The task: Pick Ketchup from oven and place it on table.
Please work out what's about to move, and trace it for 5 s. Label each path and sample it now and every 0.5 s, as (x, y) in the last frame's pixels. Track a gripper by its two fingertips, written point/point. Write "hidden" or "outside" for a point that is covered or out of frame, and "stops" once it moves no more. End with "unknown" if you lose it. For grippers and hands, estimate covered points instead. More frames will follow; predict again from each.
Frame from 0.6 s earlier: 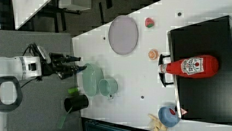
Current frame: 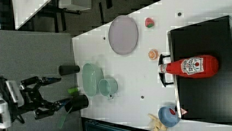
red ketchup bottle: (191, 67) (191, 67) (191, 67) (190, 68) (190, 68) (190, 67) (187, 64) (172, 69) (147, 69) (121, 68) (98, 68)
black two-finger gripper: (61, 79)/(70, 100) (98, 67)/(108, 88) (132, 57)/(141, 79) (153, 58)/(158, 79) (174, 58)/(176, 78) (192, 58)/(192, 77) (192, 54)/(192, 74) (176, 59)/(175, 78) (149, 58)/(151, 74) (121, 57)/(126, 69) (97, 57)/(104, 66)

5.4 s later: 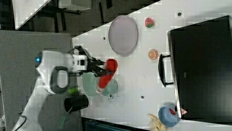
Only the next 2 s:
red ketchup bottle: (108, 75) (124, 78) (139, 78) stops
black two-finger gripper: (107, 64)/(113, 73) (121, 67)/(126, 77) (135, 69)/(139, 79) (104, 64)/(111, 76) (86, 61)/(95, 74)

